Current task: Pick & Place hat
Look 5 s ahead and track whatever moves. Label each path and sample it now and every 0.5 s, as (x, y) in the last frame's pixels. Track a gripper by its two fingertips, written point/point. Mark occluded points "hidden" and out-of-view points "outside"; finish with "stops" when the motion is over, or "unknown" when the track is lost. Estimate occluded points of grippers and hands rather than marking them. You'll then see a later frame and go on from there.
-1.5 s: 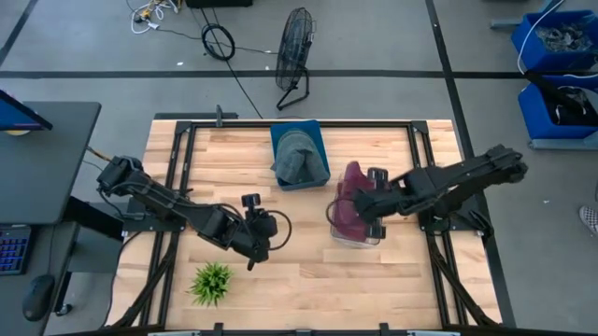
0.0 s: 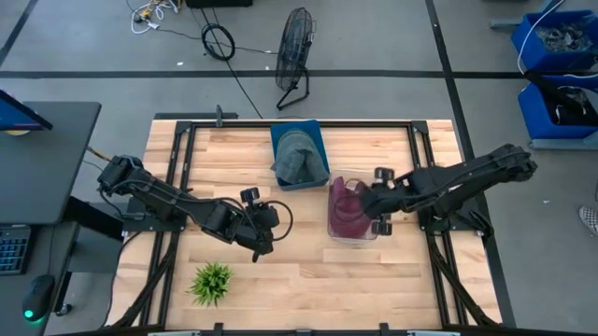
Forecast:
robot's left gripper: (273, 211)/(274, 219) (273, 211)/(274, 219) (272, 211)/(274, 219) (268, 207)/(270, 215) (242, 187)/(245, 195) (228, 177)/(231, 185) (222, 177)/(224, 184) (218, 177)/(219, 184) (223, 185)/(224, 193) (226, 190)/(227, 198) (229, 188)/(230, 196)
robot's right gripper: (366, 209)/(366, 199) (367, 209)/(367, 208) (362, 207)/(362, 207) (361, 197)/(362, 194) (371, 187)/(371, 184) (387, 184)/(387, 181) (400, 181)/(400, 178) (385, 190)/(385, 187) (376, 197)/(376, 195) stops

